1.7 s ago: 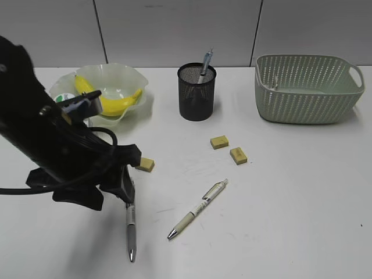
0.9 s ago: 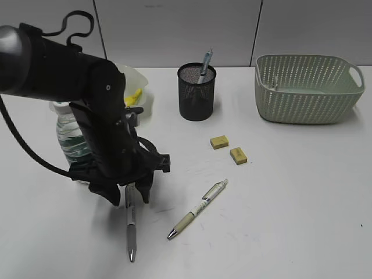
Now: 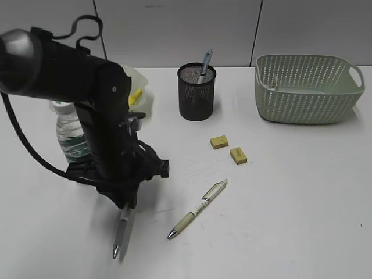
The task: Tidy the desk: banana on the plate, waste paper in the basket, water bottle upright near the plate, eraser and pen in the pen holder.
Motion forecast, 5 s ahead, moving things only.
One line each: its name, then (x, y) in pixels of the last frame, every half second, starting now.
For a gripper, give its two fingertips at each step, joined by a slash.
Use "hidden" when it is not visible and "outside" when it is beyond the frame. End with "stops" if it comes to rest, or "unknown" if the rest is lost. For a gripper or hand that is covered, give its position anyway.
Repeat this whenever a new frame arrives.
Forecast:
grey pen: (124, 217) (159, 116) (187, 56) (191, 51) (193, 69) (195, 83) stops
robot's left gripper: (125, 205)/(131, 204) (153, 105)/(159, 103) (187, 41)/(192, 40) (194, 35)/(199, 36) (192, 60)/(197, 60) (189, 50)/(206, 52) outside (117, 10)/(143, 18) (53, 94)/(80, 106) outside outside

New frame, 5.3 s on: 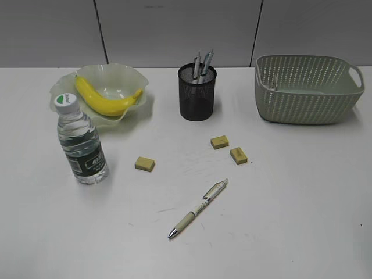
beige pen: (198, 209) (198, 209) (198, 209) (198, 209) (199, 211) (202, 214) (209, 177) (201, 36) (200, 16) (190, 57) (189, 84)
robot's right gripper: outside (294, 105)/(319, 96) (225, 138)/(252, 131) (208, 176)/(236, 174) (193, 183)/(219, 189) (192, 208)/(216, 215) (203, 177)/(209, 178) (196, 25)/(202, 25) (195, 17)/(201, 17) (186, 51)/(190, 50) (180, 59)/(199, 54)

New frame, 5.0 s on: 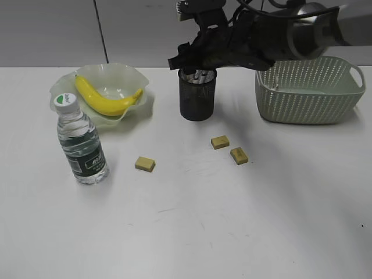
robot's left gripper: outside outside outside outside outside outside (84, 133)/(99, 144) (153, 118)/(177, 128) (150, 117)/(176, 125) (139, 140)/(166, 146) (136, 144)/(162, 150)
robot's right gripper: (180, 59)/(199, 54) (205, 5)/outside (258, 35)/(288, 23) outside outside stops

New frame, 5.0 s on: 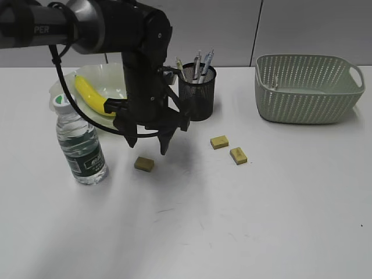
yellow eraser: (144, 164) (144, 164) (144, 164) (144, 164) (144, 164) (144, 164) (144, 164) (163, 119) (190, 53) hidden hidden
robot's left gripper: (136, 144)/(162, 150) (137, 154)/(163, 159) (136, 157)/(161, 162) (135, 160)/(158, 164) (136, 160)/(157, 164) (135, 159)/(157, 164) (139, 163)/(152, 166) (148, 138)/(162, 140) (183, 50)/(197, 49) (190, 60)/(203, 60) (186, 65)/(203, 66)

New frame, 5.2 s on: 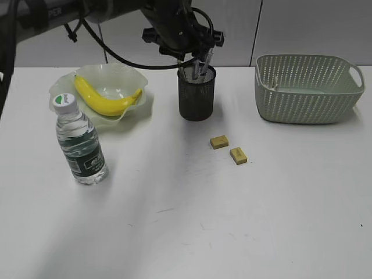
yellow eraser: (238, 156) (238, 156) (238, 156) (238, 156) (238, 156) (238, 156) (238, 156) (238, 156) (238, 156) (239, 156) (234, 133)
robot's left gripper: (185, 57)/(203, 58) (157, 6)/(181, 6) outside outside outside stops
robot's right gripper: outside outside outside outside outside (340, 159)/(362, 140) (238, 132)/(260, 121) (225, 146)/(248, 137) (224, 150)/(246, 142) (227, 159)/(246, 153) (228, 131)/(236, 129)

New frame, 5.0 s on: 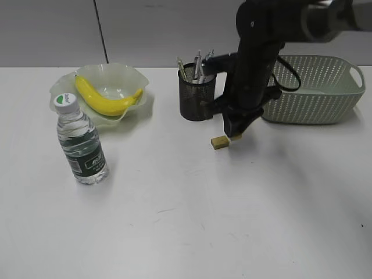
yellow eraser: (234, 133) (218, 109) (201, 85) hidden hidden hidden hidden hidden hidden hidden hidden
robot's left gripper: outside outside outside outside outside outside outside (4, 27)/(26, 32) (151, 52)/(173, 58) (190, 99)/(213, 107) (203, 121)/(225, 129)
robot's right gripper: (228, 131)/(236, 129) (205, 26)/(215, 25) (191, 68)/(199, 67) (191, 52)/(211, 49) (262, 31)/(288, 22) outside outside stops

